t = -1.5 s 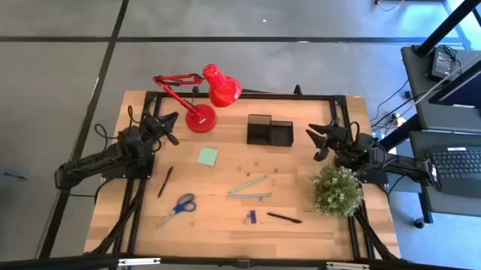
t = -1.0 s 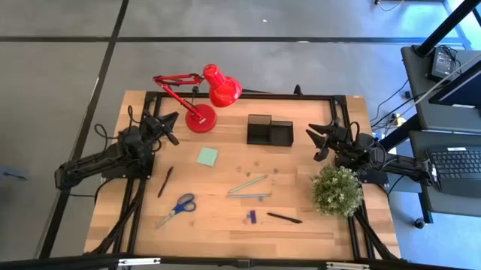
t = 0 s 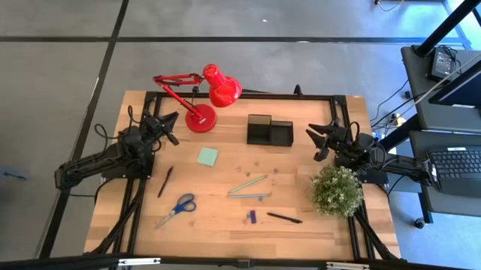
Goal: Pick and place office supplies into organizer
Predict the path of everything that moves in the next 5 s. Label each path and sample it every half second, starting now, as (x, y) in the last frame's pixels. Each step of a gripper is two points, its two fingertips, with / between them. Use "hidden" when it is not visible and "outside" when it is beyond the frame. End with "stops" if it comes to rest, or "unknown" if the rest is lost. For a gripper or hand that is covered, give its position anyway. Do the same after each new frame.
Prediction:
robot's left gripper: (178, 113)/(179, 114) (178, 113)/(179, 114) (178, 113)/(179, 114) (178, 113)/(179, 114) (178, 113)/(179, 114) (178, 113)/(179, 114) (177, 112)/(178, 113) (177, 112)/(178, 113) (178, 112)/(179, 113) (186, 123)/(189, 130) (186, 123)/(189, 130)

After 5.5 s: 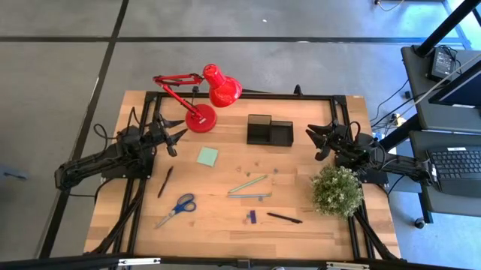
robot's left gripper: (185, 121)/(188, 129) (185, 124)/(187, 132) (199, 130)/(200, 138) (198, 138)/(201, 145) (170, 158)/(176, 163) (168, 168)/(175, 172) (168, 174)/(175, 177) (169, 174)/(175, 177) (170, 172)/(176, 174) stops

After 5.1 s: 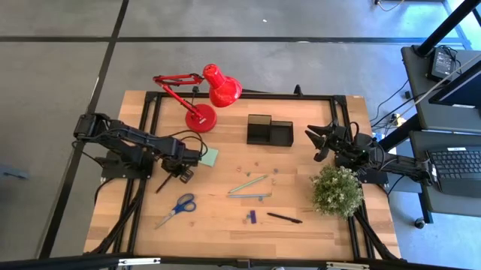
dark brown pen: (168, 180) (186, 172) (229, 156) (242, 136) (252, 120) (257, 119) (263, 122) stops
robot's left gripper: (174, 172)/(176, 173) (196, 165)/(197, 166) (240, 149)/(240, 151) (250, 124)/(251, 125) (259, 112)/(260, 113) (259, 113)/(260, 113) (258, 116)/(258, 116) (258, 117)/(258, 117) (238, 134)/(239, 135) (214, 133)/(214, 134) (206, 127)/(206, 127)

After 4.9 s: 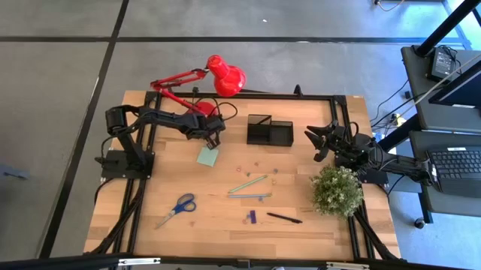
robot's left gripper: (208, 128)/(208, 128) (202, 128)/(202, 128) (207, 137)/(208, 138) (209, 164)/(210, 169) (202, 185)/(203, 192) (186, 194)/(189, 201) stops

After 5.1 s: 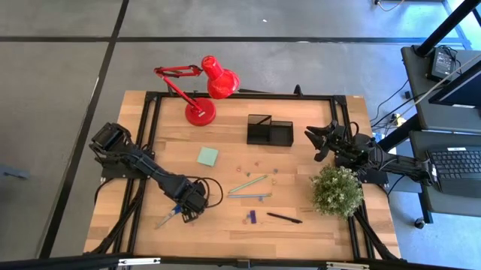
blue-handled scissors: (178, 209) (178, 207) (182, 205) (210, 186) (233, 158) (250, 124) (260, 112) (261, 110) (260, 112) stops
robot's left gripper: (187, 197)/(190, 204) (188, 199)/(189, 202) (193, 197)/(194, 200) (219, 179)/(220, 183) (244, 141)/(245, 145) (257, 113)/(258, 117) (268, 103)/(270, 107) (265, 101)/(267, 104) (262, 102)/(265, 105) (266, 105)/(268, 108) (265, 108)/(267, 112)

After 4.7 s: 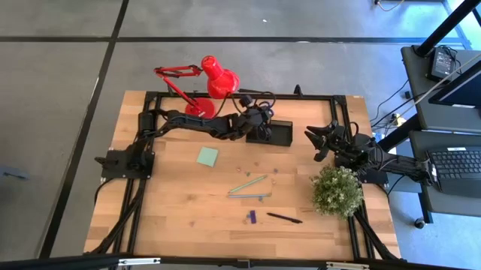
robot's left gripper: (266, 106)/(268, 109) (266, 109)/(268, 113) (266, 109)/(269, 114) (268, 110)/(270, 115) (266, 122)/(267, 127) (265, 158)/(266, 163) (265, 167)/(266, 172) (268, 174)/(268, 178) (266, 173)/(267, 178) (267, 176)/(268, 181) (260, 178)/(261, 181)

